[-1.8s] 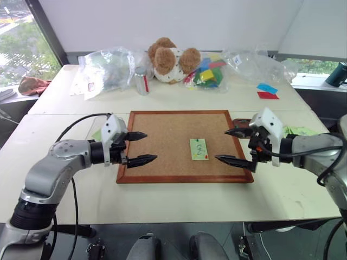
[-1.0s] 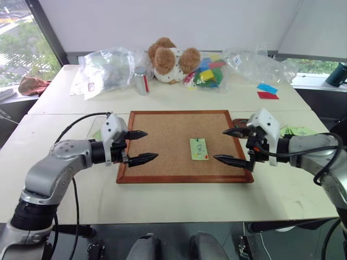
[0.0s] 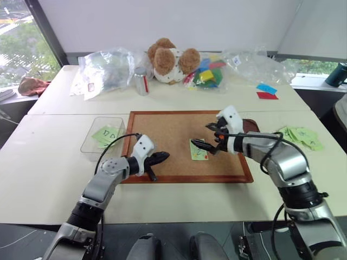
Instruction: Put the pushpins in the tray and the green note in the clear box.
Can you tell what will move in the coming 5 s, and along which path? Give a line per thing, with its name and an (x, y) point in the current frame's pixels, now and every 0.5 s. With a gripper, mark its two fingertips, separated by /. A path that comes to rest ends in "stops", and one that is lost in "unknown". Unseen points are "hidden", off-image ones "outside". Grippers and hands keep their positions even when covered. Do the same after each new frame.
green pushpin: hidden hidden (196, 140) (206, 135) (230, 126) (240, 124) (239, 123) hidden (237, 123) (237, 123) hidden
right gripper: (205, 126)/(190, 141) (200, 133)/(190, 142) (196, 137)/(193, 141) (205, 134)/(204, 136) (230, 125)/(229, 127) (240, 123)/(238, 125) (239, 122)/(236, 125) (228, 128)/(218, 139) (210, 144)/(201, 154) (203, 153)/(199, 157) (203, 147)/(201, 149)

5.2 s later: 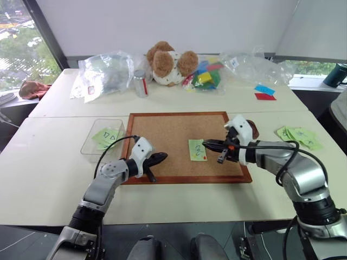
red pushpin: (205, 158) (205, 158) (205, 157) (211, 135) (229, 123) (238, 127) (241, 127) (241, 127) (241, 127) (241, 127) hidden
yellow pushpin: (194, 157) (194, 157) (194, 157) (194, 157) (194, 157) (194, 157) (194, 157) hidden (194, 157) (195, 154) (198, 143)
green paper note: (198, 150) (198, 150) (198, 150) (198, 150) (198, 150) (197, 150) (198, 150) (199, 151) (198, 151) (200, 148) (202, 137)
right gripper: (203, 142)/(202, 144) (206, 149)/(199, 157) (205, 154)/(202, 158) (210, 134)/(208, 135) (228, 122)/(227, 124) (238, 125)/(236, 128) (220, 131)/(215, 138) (192, 146)/(185, 156) (194, 152)/(188, 159) (195, 152)/(193, 154) (198, 142)/(196, 143)

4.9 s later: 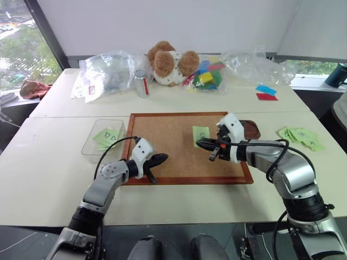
yellow pushpin: (198, 143) (200, 145) (195, 146) (190, 146) (189, 143) (211, 121) (245, 127) hidden hidden hidden hidden
green paper note: (202, 137) (203, 138) (197, 138) (192, 138) (189, 139) (185, 138) (181, 136) (175, 138) (166, 141) (157, 144) (124, 129)
left gripper: (168, 155)/(169, 156) (179, 138)/(187, 137) (188, 133)/(201, 127) (195, 134)/(202, 129) (195, 136)/(197, 134) (190, 134)/(191, 133) (186, 132)/(188, 131) (180, 133)/(182, 132) (172, 135)/(173, 134) (163, 137)/(165, 136) (129, 125)/(131, 123)
right gripper: (197, 141)/(196, 143) (199, 143)/(198, 145) (195, 144)/(193, 146) (190, 145)/(188, 146) (188, 141)/(187, 143) (211, 120)/(209, 122) (245, 126)/(245, 128) (245, 126)/(242, 131) (233, 121)/(224, 131) (220, 115)/(206, 131) (211, 117)/(199, 135)

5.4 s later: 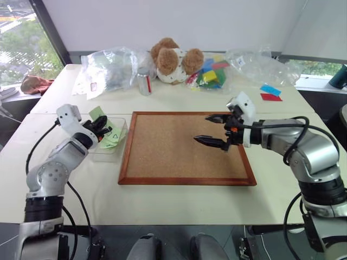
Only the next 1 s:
green paper note: (102, 120) (110, 132) (109, 134)
left gripper: (105, 118)/(106, 116) (89, 120)/(105, 116) (98, 106)/(116, 111)

